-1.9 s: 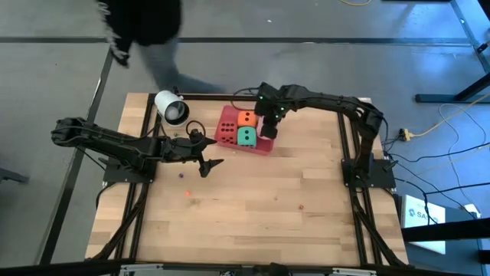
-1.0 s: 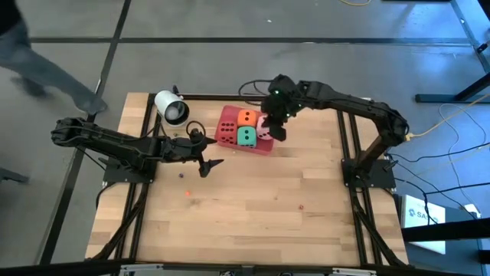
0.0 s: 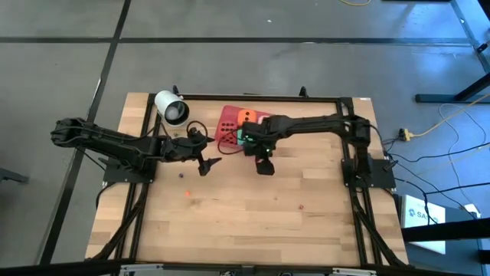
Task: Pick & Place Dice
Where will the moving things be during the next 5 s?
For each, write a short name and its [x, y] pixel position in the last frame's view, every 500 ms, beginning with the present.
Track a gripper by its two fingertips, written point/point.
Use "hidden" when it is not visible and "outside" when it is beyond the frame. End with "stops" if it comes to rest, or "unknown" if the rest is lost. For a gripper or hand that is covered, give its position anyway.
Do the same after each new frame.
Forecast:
large teal die: [247, 137] [247, 133] [248, 131] [248, 131] [248, 131] [248, 131] [248, 131] [248, 131] [249, 129] stops
large pale pink die: [266, 127] [265, 122] [265, 120] [265, 120] [265, 120] [265, 120] [265, 120] [265, 119] [267, 118] stops
robot's left gripper: [216, 142]/[222, 160] [216, 142]/[222, 160] [214, 143]/[220, 161] [209, 143]/[216, 160] [209, 143]/[216, 160] [213, 141]/[220, 159] [226, 146]/[233, 162] [227, 145]/[235, 159] [232, 149]/[237, 165] [236, 152]/[240, 166] [233, 154]/[237, 167]
robot's right gripper: [258, 171]/[257, 161] [261, 160]/[261, 150] [251, 165]/[250, 156] [246, 164]/[247, 153] [243, 161]/[244, 150] [250, 145]/[253, 135] [267, 154]/[269, 145] [268, 158]/[269, 149] stops

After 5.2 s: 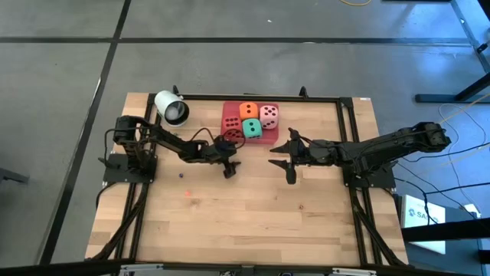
tiny pale die: [235, 156] [235, 156] [235, 156] [235, 156] [235, 156] [237, 153] [239, 150] [241, 151] [242, 151] stops
robot's left gripper: [232, 156]/[236, 167] [230, 157]/[233, 166] [230, 159]/[232, 164] [232, 157]/[233, 159] [235, 156]/[235, 157] [237, 154]/[237, 154] [239, 148]/[239, 149] [239, 145]/[240, 146] [242, 146]/[242, 147] [245, 146]/[245, 147] [249, 146]/[249, 147]
robot's right gripper: [268, 160]/[270, 151] [268, 160]/[270, 151] [268, 160]/[270, 151] [269, 160]/[270, 151] [269, 161]/[270, 152] [269, 161]/[270, 152] [266, 157]/[268, 150] [253, 154]/[253, 149] [247, 152]/[247, 147] stops

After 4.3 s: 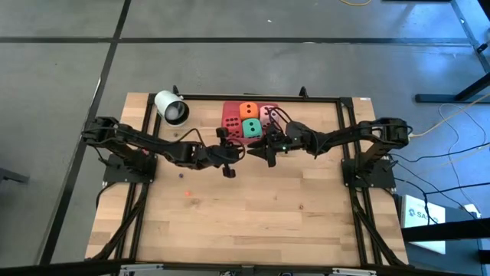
tiny pale die: [243, 151] [245, 150] [247, 150] [248, 149] [248, 148] [253, 143] [260, 135] hidden hidden hidden hidden
robot's left gripper: [244, 146]/[244, 147] [248, 147]/[248, 148] [249, 146]/[249, 147] [248, 146]/[248, 147] [248, 143]/[249, 149] [237, 139]/[240, 150] [232, 136]/[235, 145] [231, 134]/[233, 143] stops
robot's right gripper: [247, 151]/[248, 146] [246, 150]/[246, 145] [246, 151]/[247, 146] [247, 149]/[247, 148] [247, 149]/[247, 148] [249, 144]/[250, 143] [265, 134]/[266, 132] [268, 127]/[269, 125] [268, 133]/[268, 131] [269, 135]/[269, 133] [268, 138]/[269, 133]

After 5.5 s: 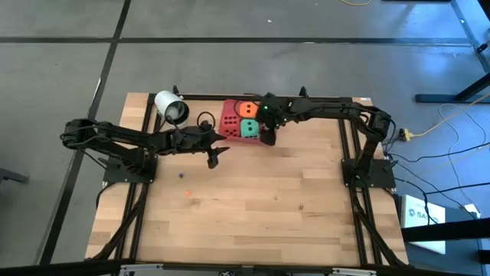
robot's left gripper: [227, 136]/[230, 144] [214, 137]/[218, 145] [194, 139]/[199, 144] [185, 143]/[191, 145] [177, 144]/[183, 145] [174, 141]/[181, 141] [174, 143]/[180, 142] [173, 142]/[179, 141] [169, 139]/[175, 138] [170, 134]/[177, 133] [175, 134]/[177, 134]
robot's right gripper: [260, 134]/[263, 123] [258, 125]/[260, 115] [265, 137]/[267, 127] [266, 155]/[267, 145] [267, 164]/[267, 153] [267, 163]/[267, 153] [266, 165]/[267, 155] [266, 165]/[267, 155] [267, 166]/[267, 156] stops

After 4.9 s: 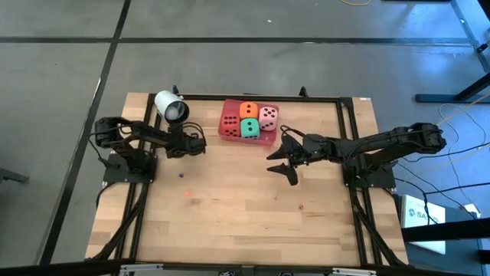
robot's left gripper: [175, 133]/[177, 133] [176, 136]/[178, 135] [185, 139]/[186, 139] [201, 139]/[202, 140] [213, 135]/[214, 135] [221, 125]/[222, 126] [229, 117]/[229, 118] [229, 106]/[230, 106] [233, 105]/[233, 106] stops

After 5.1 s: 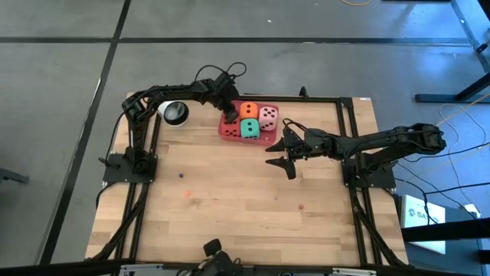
robot's left gripper: [233, 106]/[235, 108] [233, 103]/[237, 109] [236, 93]/[239, 99] [235, 125]/[236, 132] [236, 155]/[235, 163] [244, 171]/[244, 180] [248, 176]/[248, 184] stops
robot's right gripper: [265, 161]/[266, 151] [266, 161]/[266, 151] [266, 153]/[268, 142] [284, 166]/[283, 154] [298, 198]/[295, 186] [304, 210]/[303, 199] [303, 216]/[303, 205] [301, 212]/[302, 201] stops

